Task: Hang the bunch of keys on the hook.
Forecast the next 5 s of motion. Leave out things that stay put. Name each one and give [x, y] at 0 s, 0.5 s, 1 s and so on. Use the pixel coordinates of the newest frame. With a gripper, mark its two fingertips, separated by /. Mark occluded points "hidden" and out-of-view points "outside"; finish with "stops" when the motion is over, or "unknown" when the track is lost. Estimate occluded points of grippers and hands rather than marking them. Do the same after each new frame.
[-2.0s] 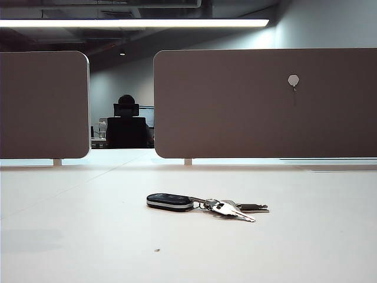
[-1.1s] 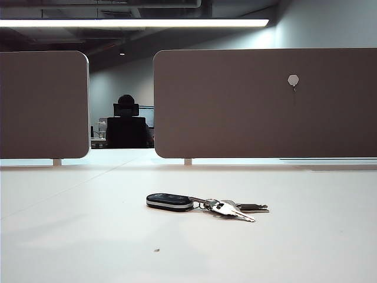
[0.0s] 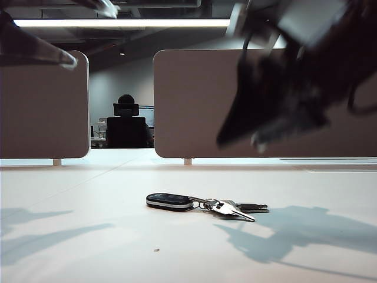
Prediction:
bunch of keys with black fob: [201, 206] [197, 205] [191, 205] [191, 205] [191, 205] [191, 204] [190, 202] [250, 96] [274, 14] [276, 49] [294, 77]
robot's left gripper: [75, 62]/[105, 11] [81, 68]/[115, 25] [80, 69]/[115, 27] [78, 73]/[113, 33] [78, 75]/[113, 34] [77, 77]/[112, 37] [75, 81]/[111, 41] [81, 65]/[116, 23] [91, 11]/outside [107, 4]/outside [103, 11]/outside
robot's right gripper: [219, 144]/[257, 145] [208, 218]/[244, 205] [223, 214]/[232, 211] [228, 219]/[247, 209] [226, 203]/[242, 191] [222, 217]/[231, 210] [233, 199]/[235, 197] [252, 42]/[255, 42] outside [298, 24]/[300, 23] [313, 53]/[315, 53]

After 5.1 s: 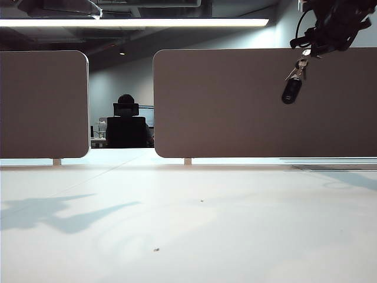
bunch of keys with black fob: [296, 80] [292, 94] [300, 108] [307, 107] [295, 111] [299, 112] [291, 107] [294, 112] [299, 113] [308, 112] [295, 112]
robot's left gripper: [103, 11]/outside [103, 30]/[142, 4] [105, 36]/[144, 12] [105, 40]/[144, 16] [104, 43]/[144, 20] [104, 51]/[144, 29] [103, 54]/[143, 33] [103, 55]/[143, 33] [112, 43]/[151, 21] [184, 34]/[212, 22] [191, 42]/[220, 32]
robot's right gripper: [312, 54]/[314, 54] [300, 71]/[302, 71] [301, 85]/[303, 85] [307, 84]/[309, 83] [301, 89]/[303, 88] [303, 91]/[304, 90] [304, 87]/[306, 86] [301, 88]/[303, 88] [303, 93]/[305, 93] [311, 92]/[313, 91] [299, 90]/[301, 89]

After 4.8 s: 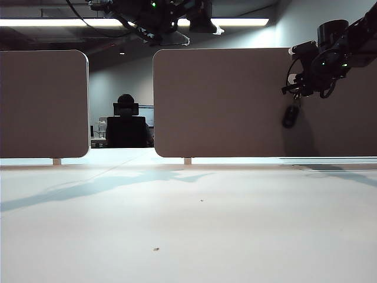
bunch of keys with black fob: [292, 110] [300, 114] [308, 118] [304, 113] [300, 110] [297, 112] [296, 115] stops
robot's left gripper: [190, 39]/[218, 29] [191, 45]/[219, 35] [192, 48]/[220, 37] [192, 46]/[220, 35] [193, 46]/[220, 35] [192, 49]/[220, 38] [192, 55]/[220, 44] [192, 55]/[220, 44] [193, 20]/[209, 11] outside outside
robot's right gripper: [302, 89]/[304, 89] [303, 91]/[305, 90] [304, 101]/[306, 101] [306, 88]/[307, 88] [302, 88]/[304, 87] [300, 92]/[301, 91] [302, 97]/[304, 97] [299, 90]/[317, 84] [313, 63]/[315, 62] [303, 0]/[305, 0] outside

